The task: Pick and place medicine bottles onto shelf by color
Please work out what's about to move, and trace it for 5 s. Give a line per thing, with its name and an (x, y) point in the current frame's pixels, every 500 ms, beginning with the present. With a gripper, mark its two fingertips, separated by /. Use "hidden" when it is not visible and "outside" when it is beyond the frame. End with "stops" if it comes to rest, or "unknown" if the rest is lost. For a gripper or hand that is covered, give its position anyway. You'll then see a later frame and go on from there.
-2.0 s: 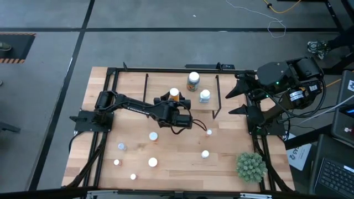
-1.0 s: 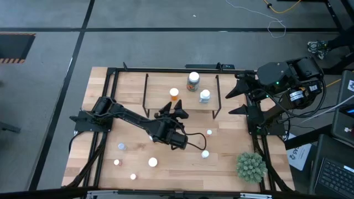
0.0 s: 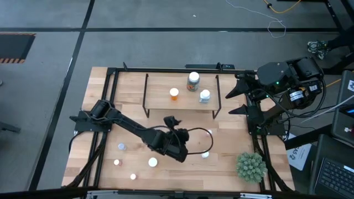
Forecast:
robot's left gripper: (183, 121)/(187, 131) (178, 123)/(180, 135) (148, 115)/(152, 128) (139, 117)/(141, 130) (136, 113)/(141, 125) (144, 123)/(149, 135) (145, 120)/(151, 130) stops
robot's right gripper: (229, 114)/(226, 99) (220, 110)/(218, 95) (199, 123)/(201, 110) (217, 142)/(220, 128) (213, 137)/(219, 127) (207, 134)/(215, 126) (206, 135)/(213, 128) (208, 133)/(211, 130) (197, 135)/(199, 131) (197, 97)/(200, 93) (209, 76)/(212, 73)

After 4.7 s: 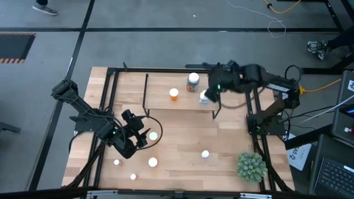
robot's left gripper: (146, 118)/(151, 129) (146, 118)/(151, 128) (146, 118)/(151, 128) (146, 118)/(151, 128) (146, 118)/(151, 128) (146, 118)/(151, 128) (146, 118)/(151, 128) (146, 118)/(151, 128) (146, 121)/(150, 131) (133, 135)/(136, 145) (117, 138)/(124, 147)
robot's right gripper: (211, 82)/(214, 78) (205, 76)/(207, 73) (205, 79)/(207, 76) (202, 82)/(204, 79) (200, 84)/(202, 82) (201, 83)/(204, 79) (200, 83)/(204, 78) (199, 76)/(203, 71) (211, 83)/(215, 78) (217, 107)/(219, 100) (218, 119)/(220, 111)

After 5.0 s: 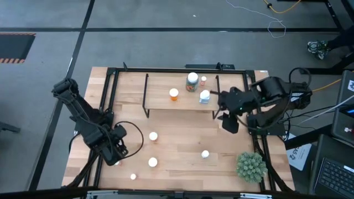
robot's left gripper: (117, 138)/(124, 147) (117, 142)/(125, 150) (117, 141)/(124, 149) (121, 144)/(126, 152) (125, 143)/(126, 147) (149, 98)/(151, 102) (152, 85)/(154, 89) (150, 86)/(151, 90) (150, 84)/(152, 89) (150, 82)/(152, 89) (158, 77)/(161, 85)
robot's right gripper: (218, 119)/(220, 111) (214, 130)/(217, 122) (214, 139)/(216, 131) stops

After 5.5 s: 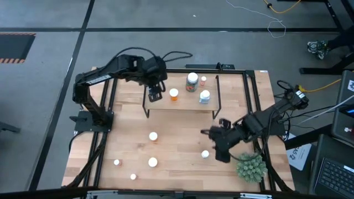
small white bottle with dark label: (205, 155) (205, 155) (205, 155) (205, 155) hidden hidden hidden hidden hidden (190, 99) (189, 99)
robot's left gripper: (159, 80)/(162, 89) (152, 98)/(153, 108) (141, 101)/(141, 111) (136, 104)/(135, 115) stops
robot's right gripper: (212, 148)/(213, 140) (213, 163)/(212, 154) (207, 159)/(205, 151) (207, 159)/(204, 150) (207, 159)/(204, 150) (205, 158)/(204, 152) (192, 125)/(192, 119) (190, 103)/(192, 97) (192, 101)/(193, 96) (188, 103)/(191, 93) (181, 104)/(182, 93)

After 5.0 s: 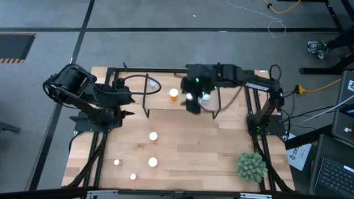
orange pill bottle with white cap: (154, 138) (154, 138) (154, 138) (154, 138) hidden (160, 132) (163, 132) (163, 131) (164, 131) hidden hidden
robot's left gripper: (136, 103)/(135, 113) (132, 118)/(131, 128) (133, 121)/(135, 130) (152, 128)/(153, 137) (156, 132)/(153, 140) (157, 132)/(154, 140) (160, 132)/(156, 139) (165, 125)/(159, 130) (171, 128)/(165, 132) stops
robot's right gripper: (181, 104)/(182, 93) (174, 145)/(173, 134) (166, 148)/(167, 137) (202, 139)/(206, 128) (219, 145)/(222, 132) (220, 147)/(223, 134) stops

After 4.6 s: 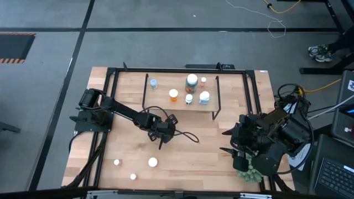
orange pill bottle with white cap: hidden hidden hidden hidden hidden (161, 110) (148, 102) (153, 102) (157, 102) (158, 100) (159, 99)
robot's left gripper: (173, 126)/(167, 131) (172, 126)/(166, 131) (173, 124)/(170, 130) (183, 127)/(181, 133) (183, 117)/(182, 125) (162, 103)/(165, 111) (148, 97)/(154, 103) (153, 98)/(159, 101) (156, 97)/(162, 101) (157, 95)/(164, 98) (159, 95)/(167, 99)
robot's right gripper: (221, 148)/(223, 135) (221, 148)/(223, 135) (221, 148)/(223, 135) (221, 148)/(223, 135) (221, 149)/(223, 136) (218, 149)/(221, 136) (215, 143)/(219, 131) (214, 141)/(219, 129) stops

